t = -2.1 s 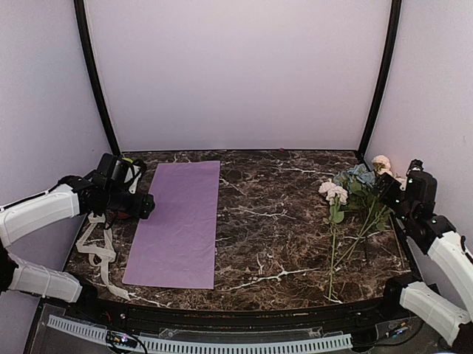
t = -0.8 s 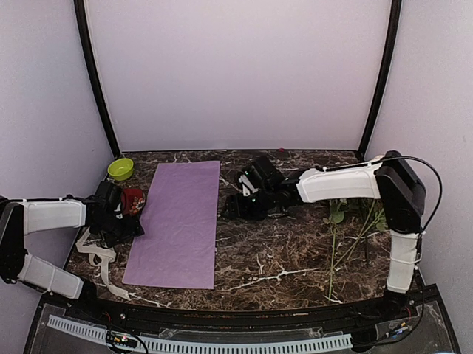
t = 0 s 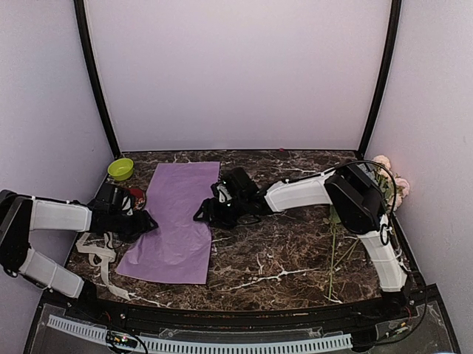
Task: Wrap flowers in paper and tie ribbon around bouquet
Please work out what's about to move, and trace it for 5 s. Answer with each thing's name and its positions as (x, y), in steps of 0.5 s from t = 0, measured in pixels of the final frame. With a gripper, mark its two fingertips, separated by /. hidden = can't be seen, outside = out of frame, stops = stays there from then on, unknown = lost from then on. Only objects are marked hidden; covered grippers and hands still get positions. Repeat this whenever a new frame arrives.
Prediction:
purple and pink wrapping paper: (175, 223) (203, 227) (241, 223) (250, 222) (250, 222) (250, 222) (253, 217) (254, 214) stops
robot's left gripper: (144, 233)/(158, 226) (172, 234)/(181, 231) (202, 232)/(212, 231) (193, 211)/(208, 213) (155, 196)/(171, 195) (158, 197)/(174, 196) stops
robot's right gripper: (194, 219)/(210, 225) (224, 227)/(240, 233) (265, 216)/(282, 221) (270, 201)/(297, 197) (195, 272)/(213, 253) (207, 283)/(220, 265) (214, 271)/(216, 268) (203, 268)/(222, 250) (210, 267)/(222, 254) (218, 259)/(218, 258) (217, 260)/(221, 257)

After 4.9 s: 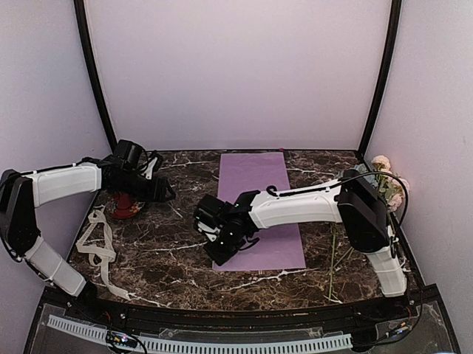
purple and pink wrapping paper: (256, 212) (256, 212) (256, 212) (257, 212) (254, 213) (240, 218) (228, 220) (223, 210) (231, 218) stops
robot's left gripper: (160, 196)/(175, 196) (168, 213)/(182, 214) (167, 218)/(181, 219) (167, 217)/(181, 218) (173, 217)/(184, 219) (184, 210)/(192, 216) (197, 216)/(206, 236) (195, 209)/(199, 217) (201, 216)/(201, 217) (201, 218)/(201, 218) (203, 220)/(203, 221)
robot's right gripper: (217, 259)/(218, 258) (202, 266)/(227, 247) (212, 270)/(231, 254) (219, 265)/(230, 254) (225, 256)/(225, 256) (207, 217)/(208, 217) (200, 199)/(200, 199) (193, 182)/(194, 182) (220, 197)/(228, 196) (227, 195)/(231, 192) (234, 203)/(237, 200)

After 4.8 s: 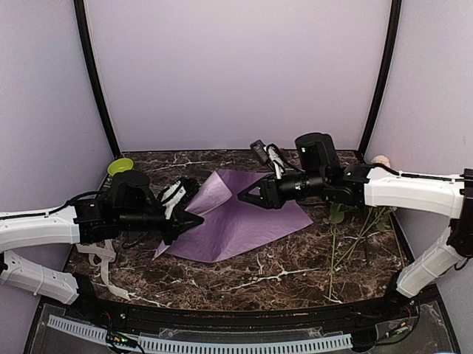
purple and pink wrapping paper: (233, 219) (233, 220) (233, 220) (235, 221) (236, 222) (235, 224) (226, 194) (211, 141) (208, 127) (206, 115) (203, 128)
robot's left gripper: (202, 220)/(203, 220) (203, 221)/(203, 221) (203, 220)/(204, 221) (201, 217)/(206, 228) (193, 182)/(207, 207) (202, 181)/(214, 192) (180, 169)/(180, 169) (157, 105)/(157, 105) (150, 179)/(151, 179) (144, 121)/(144, 121) (108, 92)/(109, 92)
robot's right gripper: (238, 198)/(242, 195) (230, 205)/(233, 202) (224, 202)/(227, 198) (219, 203)/(219, 203) (216, 197)/(217, 197) (215, 207)/(215, 206) (233, 189)/(233, 189) (262, 109)/(262, 108) (268, 233)/(268, 233) (254, 128)/(254, 128) (274, 126)/(275, 126)

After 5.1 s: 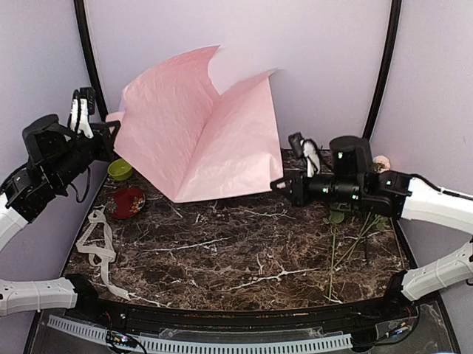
purple and pink wrapping paper: (202, 133) (209, 221) (210, 225) (210, 229) (211, 232) (211, 232) (217, 238) (227, 243) (225, 239) (225, 238) (230, 234)
robot's left gripper: (120, 123)/(120, 123) (136, 190)/(136, 190) (137, 199)/(137, 199) (138, 190)/(138, 190) (135, 190)/(136, 190) (135, 189)/(135, 189) (137, 192)/(137, 192) (144, 198)/(145, 199) (137, 199)/(144, 200) (137, 180)/(153, 182) (171, 220)/(183, 224)
robot's right gripper: (271, 185)/(272, 185) (256, 270)/(257, 270) (256, 301)/(256, 301) (258, 305)/(267, 303) (281, 185)/(287, 185) (263, 199)/(264, 198) (284, 220)/(285, 220) (306, 236)/(306, 236) (313, 244)/(314, 244) (296, 212)/(297, 212) (296, 219)/(297, 218)

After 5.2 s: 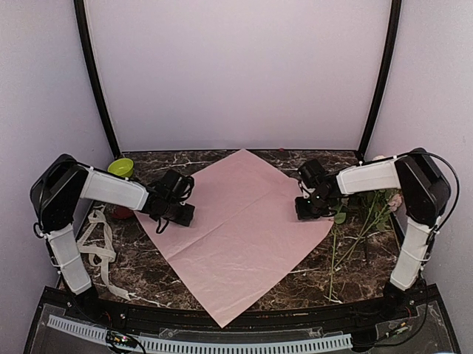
pale pink flower stem: (333, 227) (333, 227) (334, 227) (335, 204) (334, 141) (303, 149) (262, 178) (241, 193) stops
robot's left gripper: (179, 213)/(191, 217) (178, 208)/(192, 214) (180, 170)/(201, 180) (178, 178)/(198, 188) (178, 179)/(198, 189) (177, 179)/(197, 190) (175, 179)/(195, 189) (175, 179)/(195, 190) (175, 180)/(195, 191) stops
robot's right gripper: (303, 216)/(304, 216) (315, 196)/(317, 196) (331, 237)/(346, 238) (338, 244)/(339, 244) (350, 168)/(351, 169) (243, 172)/(244, 172) (235, 200)/(236, 200) (256, 186)/(272, 187) (371, 209)/(379, 212) (371, 215)/(379, 218) (378, 200)/(384, 202)

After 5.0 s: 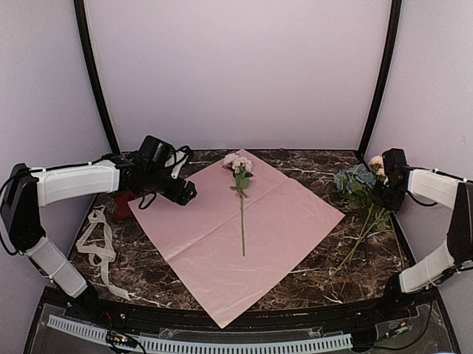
peach flower stem: (372, 200) (375, 196) (378, 192) (380, 188) (392, 152) (372, 183) (370, 194) (376, 181) (364, 153) (291, 128) (232, 162)
blue hydrangea stem: (358, 197) (359, 196) (361, 195) (362, 194) (374, 170) (358, 196) stops
long pink rose stem: (380, 218) (381, 219) (381, 220) (382, 221) (386, 211) (372, 227) stops
robot's right gripper: (378, 200)/(384, 203) (370, 212)/(376, 214) (366, 215)/(372, 217) (379, 205)/(380, 205) (394, 159)/(395, 160) (364, 204)/(368, 205) (361, 207)/(372, 211) (370, 215)/(371, 216) (382, 172)/(383, 172) (269, 180)/(270, 180) (227, 209)/(227, 210)

